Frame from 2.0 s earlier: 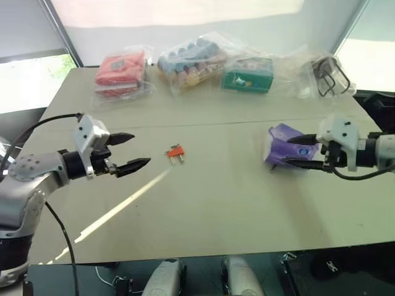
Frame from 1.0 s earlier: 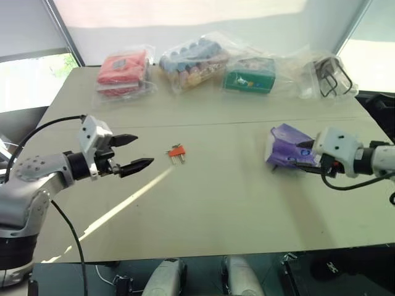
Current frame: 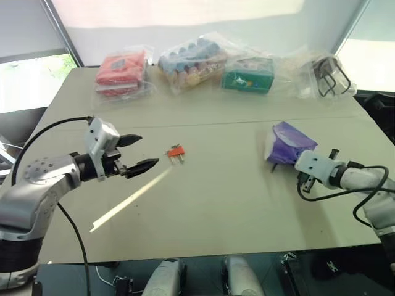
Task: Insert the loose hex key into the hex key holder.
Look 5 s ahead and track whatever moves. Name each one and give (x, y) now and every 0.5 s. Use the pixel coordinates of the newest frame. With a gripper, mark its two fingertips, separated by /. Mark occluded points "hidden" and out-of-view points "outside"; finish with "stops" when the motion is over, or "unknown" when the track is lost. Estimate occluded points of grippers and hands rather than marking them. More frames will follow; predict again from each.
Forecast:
purple tissue pack: (289, 145) (335, 142) (390, 143) (378, 152) (375, 152) (375, 152) (370, 150) stops
orange hex key holder: (175, 152) (173, 153) (171, 153) (171, 153) (171, 153) (171, 153) (165, 154) (161, 155) stops
silver hex key: (276, 162) (274, 161) (272, 160) (272, 160) (272, 160) (272, 160) (267, 158) stops
left gripper: (143, 137)/(159, 159) (148, 137)/(164, 160) (152, 138)/(169, 160) (152, 139)/(169, 161) (145, 141)/(162, 160) (122, 148)/(143, 164) (115, 147)/(137, 161) (110, 144)/(134, 158) (112, 141)/(136, 155) (115, 142)/(138, 156) (115, 143)/(138, 157)
right gripper: (296, 153)/(291, 163) (336, 145)/(331, 151) (384, 137)/(379, 141) (374, 131)/(336, 139) (227, 133)/(213, 150) (194, 135)/(183, 156) (179, 139)/(169, 162) (170, 144)/(159, 168) (184, 141)/(170, 165) (181, 143)/(167, 166) (173, 145)/(160, 164)

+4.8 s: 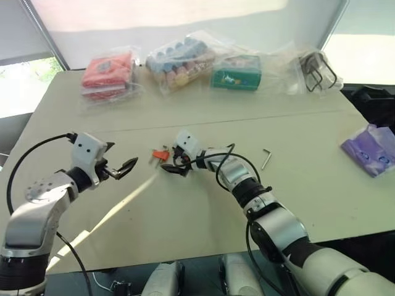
orange hex key holder: (160, 155) (160, 156) (160, 156) (172, 129) (178, 110) (177, 109) (176, 109) (176, 109) (179, 110) (182, 111) (183, 111)
left gripper: (115, 143)/(138, 157) (115, 143)/(139, 157) (115, 143)/(139, 157) (124, 126)/(147, 139) (152, 108)/(173, 120) (171, 101)/(187, 115) (173, 105)/(189, 121) (173, 105)/(190, 122) (178, 106)/(187, 115) (183, 108)/(187, 112) (185, 108)/(188, 112)
right gripper: (175, 144)/(160, 165) (170, 148)/(160, 163) (166, 151)/(159, 160) (179, 124)/(176, 135) (185, 104)/(185, 117) (184, 102)/(186, 116) (183, 102)/(185, 116) (183, 101)/(185, 115) (185, 100)/(187, 115) (188, 101)/(189, 115) (190, 102)/(188, 122)

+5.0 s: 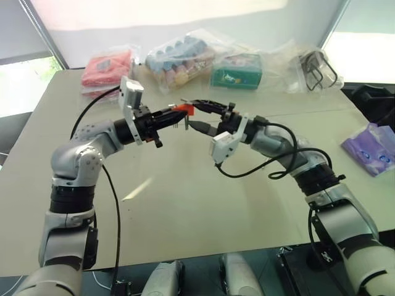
orange hex key holder: (183, 111) (186, 109) (188, 107) (189, 107) (189, 106) (192, 105) (199, 89) (204, 80) stops
silver hex key: (267, 158) (268, 159) (269, 159) (272, 160) (275, 161) (253, 119) (230, 59) (222, 41) (219, 46) stops
left gripper: (185, 108)/(188, 112) (187, 107)/(191, 111) (189, 105)/(193, 110) (190, 105)/(193, 109) (190, 105)/(194, 108) (193, 103)/(196, 107) (198, 88)/(204, 92) (203, 79)/(209, 83) stops
right gripper: (190, 102)/(188, 122) (231, 118)/(223, 136) (267, 134)/(255, 150) (271, 142)/(263, 157) (274, 149)/(271, 157) (256, 106)/(254, 110) (239, 38)/(235, 43) (230, 16)/(225, 22) (226, 21)/(222, 27) stops

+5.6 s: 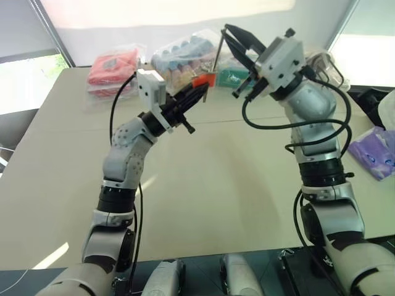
orange hex key holder: (204, 81) (205, 82) (206, 83) (206, 83) (207, 84) (207, 86) (208, 86) (208, 85) (208, 77) (208, 66) (208, 54)
silver hex key: (218, 49) (220, 51) (221, 52) (222, 52) (220, 54) (220, 57) (221, 59) (222, 61) (223, 52) (225, 39) (224, 33)
left gripper: (203, 80)/(209, 83) (204, 81)/(210, 84) (205, 81)/(211, 85) (205, 81)/(211, 85) (206, 83)/(212, 87) (206, 85)/(212, 88) (206, 85)/(212, 88) (206, 84)/(212, 87) (206, 77)/(213, 80) (206, 65)/(213, 68) (205, 54)/(213, 58)
right gripper: (225, 25)/(221, 30) (227, 26)/(223, 32) (228, 28)/(224, 33) (229, 28)/(225, 33) (226, 30)/(223, 36) (224, 34)/(221, 40) (225, 37)/(222, 43) (225, 38)/(223, 45) (228, 29)/(225, 35) (232, 13)/(228, 21) (236, 5)/(228, 19)

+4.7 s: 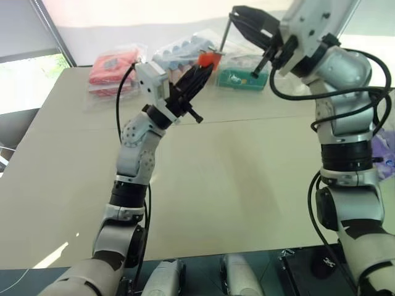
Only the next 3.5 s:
orange hex key holder: (209, 61) (206, 49) (203, 37) (205, 54) (210, 87) (214, 120) (215, 140) (215, 152)
silver hex key: (226, 33) (221, 34) (214, 35) (213, 60) (216, 93) (220, 125) (220, 144) (219, 155)
left gripper: (206, 60)/(214, 64) (203, 49)/(211, 53) (198, 37)/(207, 42) (201, 54)/(209, 58) (207, 87)/(213, 90) (212, 120)/(218, 121) (215, 137)/(221, 136) (216, 145)/(226, 141)
right gripper: (233, 7)/(230, 15) (238, 4)/(225, 24) (243, 1)/(219, 36) (248, 16)/(223, 49) (257, 42)/(231, 72) (267, 68)/(239, 95) (266, 74)/(239, 101) (263, 76)/(236, 102)

